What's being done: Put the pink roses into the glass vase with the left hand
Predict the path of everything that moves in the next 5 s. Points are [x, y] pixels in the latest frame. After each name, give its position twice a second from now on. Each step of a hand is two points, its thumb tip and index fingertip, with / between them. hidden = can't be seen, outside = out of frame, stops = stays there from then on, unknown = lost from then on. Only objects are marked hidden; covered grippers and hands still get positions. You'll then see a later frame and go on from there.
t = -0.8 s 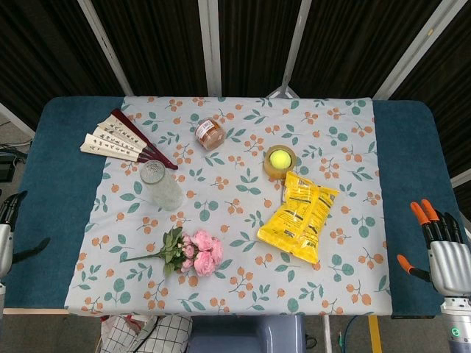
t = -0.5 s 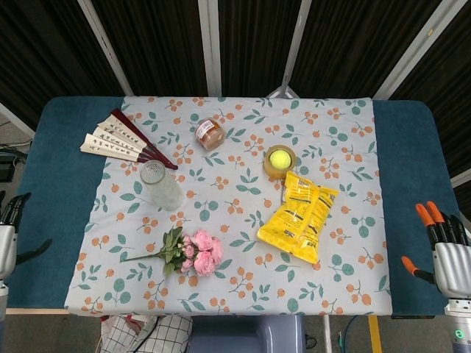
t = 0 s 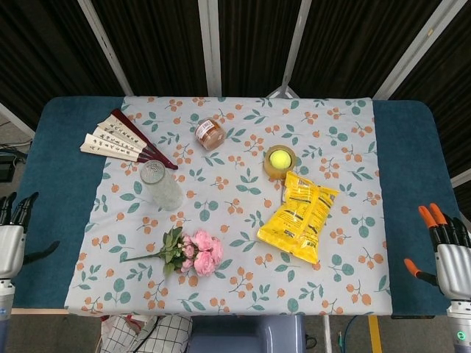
pink rose bouquet: [188, 252] [188, 252] [188, 252] [188, 252] [188, 252] [188, 252] [188, 246] [195, 237] [208, 217] [197, 173] [171, 141]
left robot hand: [59, 242]/[38, 193] [101, 261]/[93, 210] [151, 273]/[154, 224] [177, 268]/[180, 219] [180, 272]/[187, 225] [184, 268]/[194, 225] [185, 259]/[194, 231] [192, 250]/[197, 228] [200, 236]/[200, 207] [185, 202]/[180, 168] [161, 174]/[155, 141]

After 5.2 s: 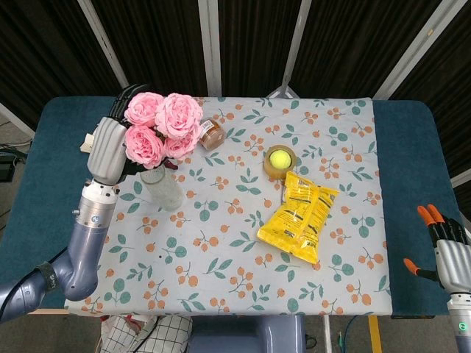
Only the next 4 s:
pink rose bouquet: [163, 132] [154, 140] [154, 149] [149, 161] [149, 169] [139, 171] stops
left robot hand: [152, 165]/[147, 134] [146, 171]/[144, 140] [146, 178]/[146, 148] [150, 185]/[142, 137] [141, 191]/[136, 137] [119, 193]/[122, 139] [94, 203]/[87, 153] [65, 234]/[53, 187] [66, 245]/[54, 202]

